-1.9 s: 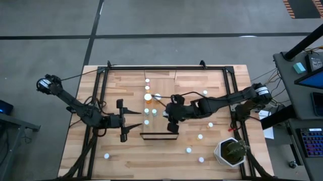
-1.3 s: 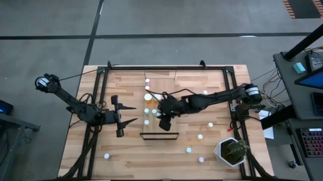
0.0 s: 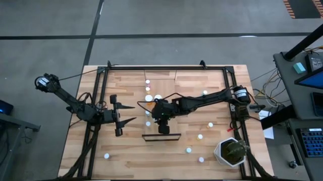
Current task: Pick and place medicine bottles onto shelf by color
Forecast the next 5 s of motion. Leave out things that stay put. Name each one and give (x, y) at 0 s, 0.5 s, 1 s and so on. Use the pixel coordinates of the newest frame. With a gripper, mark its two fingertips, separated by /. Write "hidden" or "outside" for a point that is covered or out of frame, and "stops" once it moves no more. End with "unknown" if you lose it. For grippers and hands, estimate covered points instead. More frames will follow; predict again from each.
small yellow medicine bottle: (156, 121) hidden (164, 122) (158, 124) (157, 124) stops
robot's right gripper: (155, 122)/(155, 119) (162, 119)/(161, 115) (162, 122)/(161, 119) (158, 124)/(156, 121) (156, 124)/(154, 121) (157, 125)/(155, 122) (156, 124)/(154, 120) stops

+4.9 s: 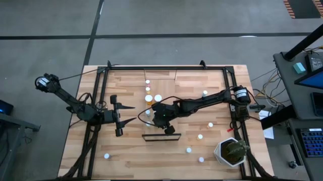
small yellow medicine bottle: (157, 126) (156, 126) (156, 128) (157, 133) (157, 141) stops
small orange medicine bottle: (148, 91) (148, 91) (149, 94) (146, 97) (138, 100) (135, 102) hidden hidden hidden (130, 102) (131, 100)
wooden shelf with black frame: (161, 108) (161, 108) (162, 111) (162, 115) stops
small pink medicine bottle: (148, 83) (148, 83) (149, 86) (149, 90) stops
robot's left gripper: (135, 108)/(136, 117) (135, 108)/(136, 117) (135, 108)/(136, 117) (137, 109)/(139, 118) (138, 111)/(139, 119) (138, 110)/(140, 118) (133, 99)/(135, 105) (136, 101)/(135, 107) (137, 103)/(137, 107) (130, 96)/(132, 102) (128, 101)/(130, 106)
robot's right gripper: (155, 125)/(153, 121) (154, 127)/(152, 122) (154, 124)/(151, 119) (153, 127)/(151, 122) (153, 119)/(152, 115) (163, 109)/(163, 105) (168, 103)/(167, 99) (168, 99)/(168, 95) (168, 101)/(167, 97) stops

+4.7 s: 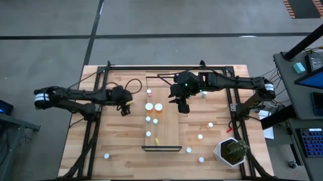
small orange medicine bottle: (130, 102) (132, 98) (135, 94) (138, 90) (141, 91) (143, 92) (146, 93) (152, 93) (154, 95) stops
robot's left gripper: (128, 97)/(130, 104) (128, 103)/(130, 106) (131, 96)/(131, 97) (136, 90)/(137, 92) (142, 93)/(143, 95) (142, 92)/(143, 94) (142, 91)/(144, 97) stops
robot's right gripper: (169, 102)/(168, 98) (169, 102)/(168, 98) (165, 101)/(164, 97) (149, 96)/(150, 89) (140, 93)/(142, 85) (141, 91)/(141, 88) (143, 93)/(143, 89) (149, 93)/(150, 90) (151, 96)/(152, 93) stops

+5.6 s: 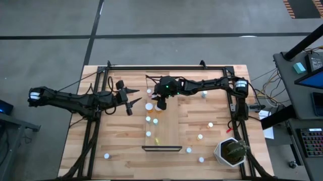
robot's left gripper: (140, 91)/(142, 97) (140, 91)/(142, 97) (140, 91)/(142, 97) (140, 91)/(142, 97) (144, 91)/(145, 96) (155, 97)/(155, 97) (154, 97)/(154, 97) (152, 97)/(152, 97) (155, 95)/(155, 95) (154, 96)/(154, 96) (152, 97)/(152, 97)
robot's right gripper: (152, 98)/(152, 94) (152, 96)/(152, 92) (160, 97)/(160, 97) (158, 97)/(158, 97) (163, 93)/(163, 93) (175, 92)/(175, 92) (178, 92)/(178, 92) stops

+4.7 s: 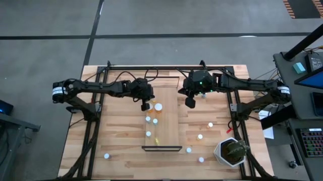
robot's left gripper: (154, 97)/(154, 97) (150, 96)/(150, 96) (150, 95)/(150, 95) (152, 100)/(152, 100) (151, 119)/(151, 119) (148, 118)/(148, 118) (137, 110)/(137, 110) stops
robot's right gripper: (178, 92)/(178, 92) (178, 92)/(178, 92) (178, 92)/(178, 92) (175, 98)/(175, 98) (178, 115)/(178, 115) (169, 125)/(167, 122) (164, 136)/(159, 132) (163, 138)/(157, 135) (161, 138)/(156, 135) stops

